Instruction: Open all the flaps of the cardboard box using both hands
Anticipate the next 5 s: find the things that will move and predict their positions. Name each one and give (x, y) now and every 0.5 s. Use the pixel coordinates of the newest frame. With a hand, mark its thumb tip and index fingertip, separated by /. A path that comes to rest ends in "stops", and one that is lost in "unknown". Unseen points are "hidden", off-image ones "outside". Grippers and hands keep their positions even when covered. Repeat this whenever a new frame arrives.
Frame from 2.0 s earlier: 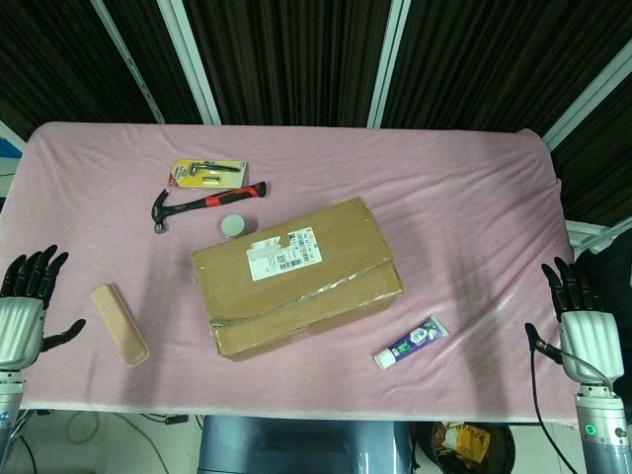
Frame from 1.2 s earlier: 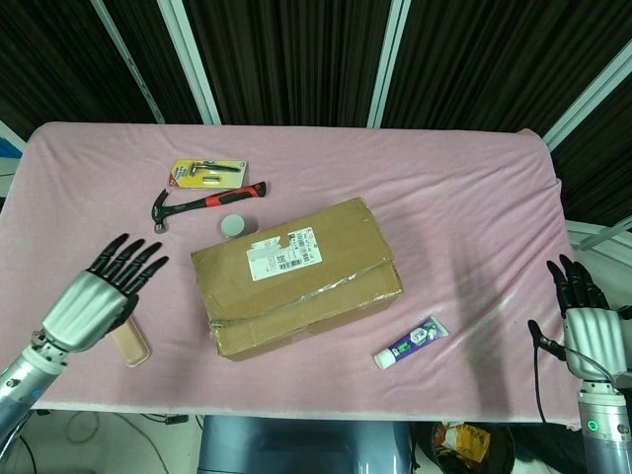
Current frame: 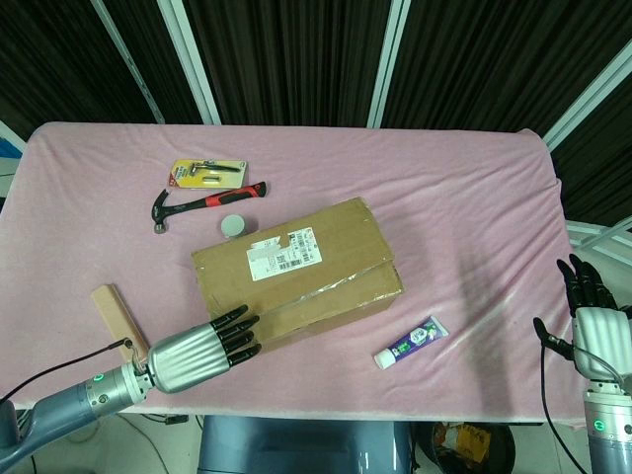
left robot hand: (222, 348)/(260, 347) (217, 324)/(250, 330) (195, 283)/(228, 269) (147, 243)/(175, 213) (103, 264)/(109, 214) (82, 305)/(71, 246) (79, 313)/(65, 254) stops
right robot hand: (536, 319)/(558, 261) (535, 319)/(557, 261) (535, 319)/(558, 261) (535, 319)/(558, 260) (523, 316)/(543, 255) (481, 282)/(473, 230) (405, 237)/(376, 203) (332, 234)/(305, 212) (304, 237)/(279, 217) (295, 242)/(271, 224) (294, 245)/(274, 229)

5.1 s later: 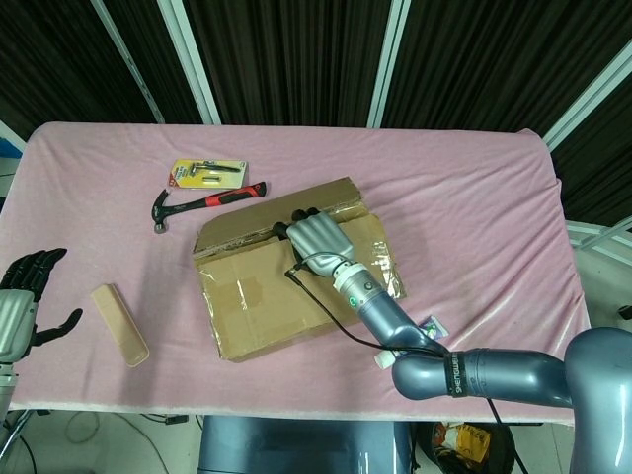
left robot hand: (80, 310)/(66, 250) (81, 310)/(67, 250) (81, 310)/(70, 252) (82, 311)/(71, 253) (82, 312)/(72, 254) (83, 311)/(74, 253) (99, 300)/(99, 246) (169, 267)/(200, 236) (269, 270)/(298, 253) (286, 276)/(313, 261) (284, 276)/(310, 262)
right robot hand: (294, 245)/(275, 230) (300, 245)/(278, 229) (335, 252)/(310, 231) (369, 268)/(342, 245) (401, 285)/(372, 263) (435, 298)/(405, 275) (461, 304)/(435, 273) (501, 290)/(486, 256) (513, 282)/(502, 246) stops

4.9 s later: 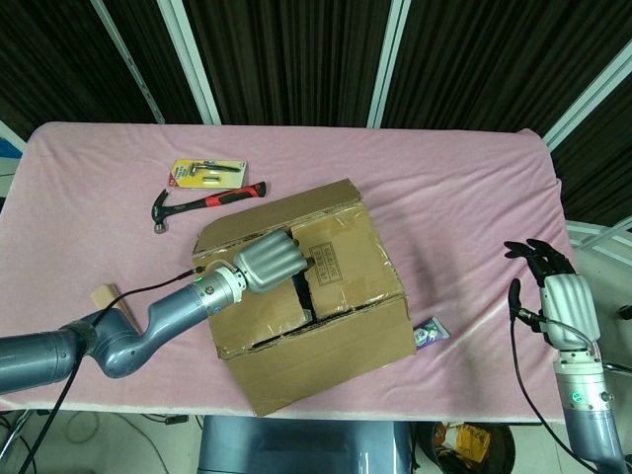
left robot hand: (286, 276)/(311, 263) (275, 276)/(305, 257) (242, 286)/(278, 267) (200, 295)/(235, 275) (158, 318)/(194, 295) (127, 324)/(161, 301) (84, 314)/(71, 247) (66, 317)/(46, 255) (67, 315)/(46, 253) stops
right robot hand: (515, 279)/(505, 243) (516, 278)/(506, 241) (515, 279)/(505, 241) (511, 281)/(500, 244) (509, 282)/(497, 246) (503, 286)/(490, 250) (464, 293)/(450, 255) (392, 284)/(365, 259) (325, 301)/(299, 280) (287, 318)/(261, 301) (293, 316)/(273, 286)

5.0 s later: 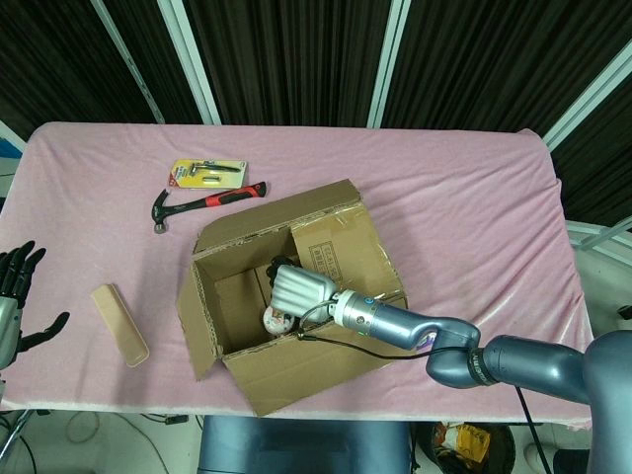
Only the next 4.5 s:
brown cardboard box: (299, 279) (299, 279) (302, 280) (304, 280) (308, 279) (311, 279) (320, 277) stops
right robot hand: (293, 316)/(273, 286) (308, 310)/(283, 277) (321, 307)/(297, 274) (337, 302)/(313, 265) (353, 290)/(331, 249) (369, 281)/(345, 243) (398, 267)/(375, 230) (407, 267)/(381, 231) (422, 264)/(396, 230) (459, 260)/(433, 226)

